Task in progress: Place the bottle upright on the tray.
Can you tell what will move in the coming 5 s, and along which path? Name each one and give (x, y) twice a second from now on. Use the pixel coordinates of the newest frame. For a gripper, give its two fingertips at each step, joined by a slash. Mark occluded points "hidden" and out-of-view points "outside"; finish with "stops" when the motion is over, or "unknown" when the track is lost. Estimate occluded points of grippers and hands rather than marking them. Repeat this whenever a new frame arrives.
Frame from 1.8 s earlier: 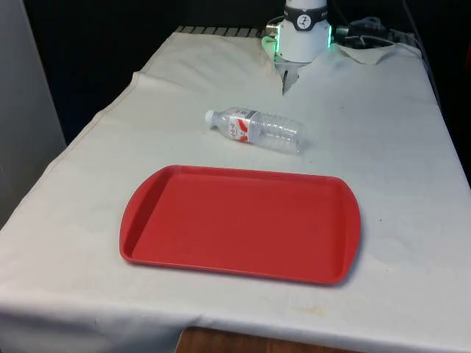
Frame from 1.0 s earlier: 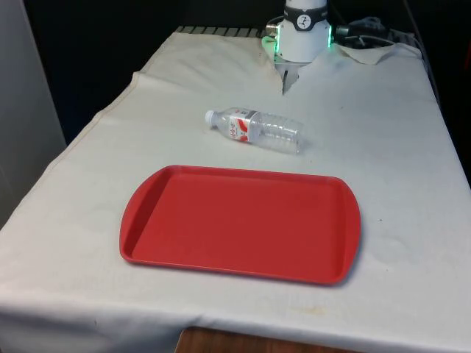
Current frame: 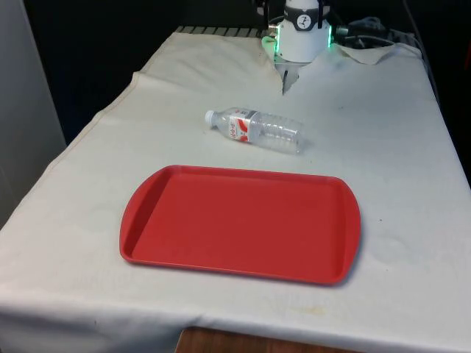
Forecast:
black two-finger gripper: (266, 29)/(320, 29) (264, 41)/(316, 41) (265, 51)/(314, 53) (266, 59)/(313, 63) (267, 63)/(312, 68) (264, 65)/(308, 70) (259, 67)/(302, 74) (255, 70)/(295, 79) (254, 70)/(293, 80) (254, 70)/(291, 81) (255, 71)/(289, 82)

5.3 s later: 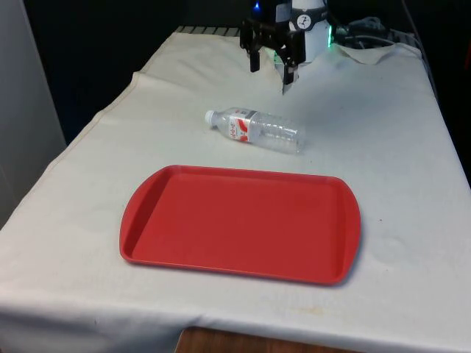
black two-finger gripper: (255, 71)/(288, 83) (255, 73)/(285, 86) (255, 74)/(282, 89) (256, 76)/(279, 92) (256, 75)/(277, 93) (258, 75)/(275, 94) (259, 75)/(273, 94) (257, 75)/(269, 94) (247, 76)/(256, 95) (242, 77)/(248, 96) (244, 77)/(247, 96)

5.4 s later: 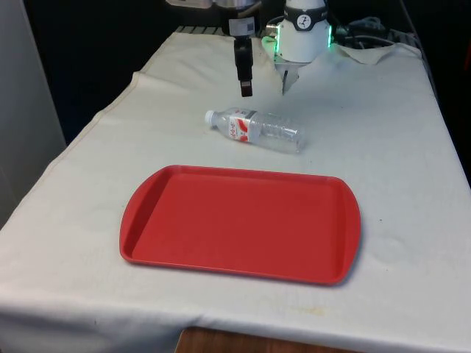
black two-finger gripper: (246, 77)/(247, 96) (250, 78)/(248, 96) (255, 78)/(250, 96) (260, 79)/(251, 96) (263, 80)/(252, 98) (267, 83)/(252, 101) (270, 86)/(251, 104) (273, 88)/(251, 107) (275, 90)/(250, 109) (273, 90)/(246, 109) (266, 89)/(239, 108)

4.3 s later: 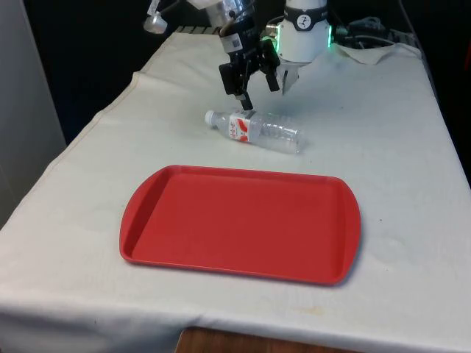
black two-finger gripper: (275, 90)/(249, 110) (269, 90)/(242, 108) (264, 88)/(236, 106) (263, 86)/(235, 104) (264, 87)/(237, 103) (263, 90)/(239, 104) (254, 94)/(232, 108) (244, 99)/(222, 112) (237, 104)/(215, 116) (235, 106)/(213, 119) (236, 107)/(213, 120)

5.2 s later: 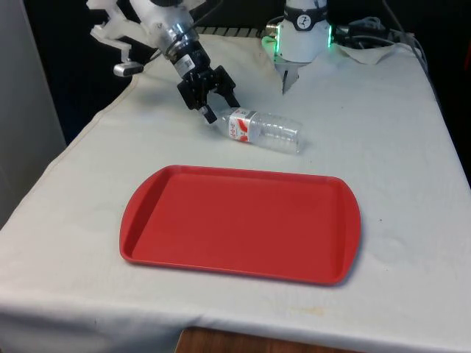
black two-finger gripper: (236, 108)/(213, 121) (236, 110)/(212, 124) (237, 110)/(212, 124) (242, 110)/(218, 126) (244, 111)/(220, 127) (246, 112)/(222, 129) (247, 113)/(224, 130) (247, 113)/(224, 131) (247, 114)/(225, 131) (248, 114)/(229, 132) (248, 115)/(233, 132)

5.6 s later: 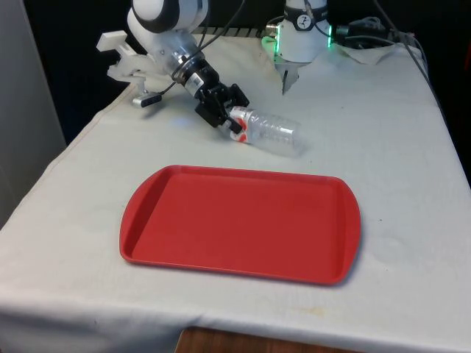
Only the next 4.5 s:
clear plastic bottle: (256, 129) (257, 125) (257, 125) (256, 118) (255, 110) (255, 98) (256, 77) (257, 59) (254, 54) (252, 59)
black two-finger gripper: (248, 115)/(239, 132) (249, 113)/(241, 127) (249, 113)/(241, 127) (249, 106)/(241, 120) (249, 97)/(241, 112) (248, 85)/(240, 100) (247, 65)/(240, 81) (247, 47)/(240, 62) (244, 42)/(236, 57) (243, 45)/(235, 60)

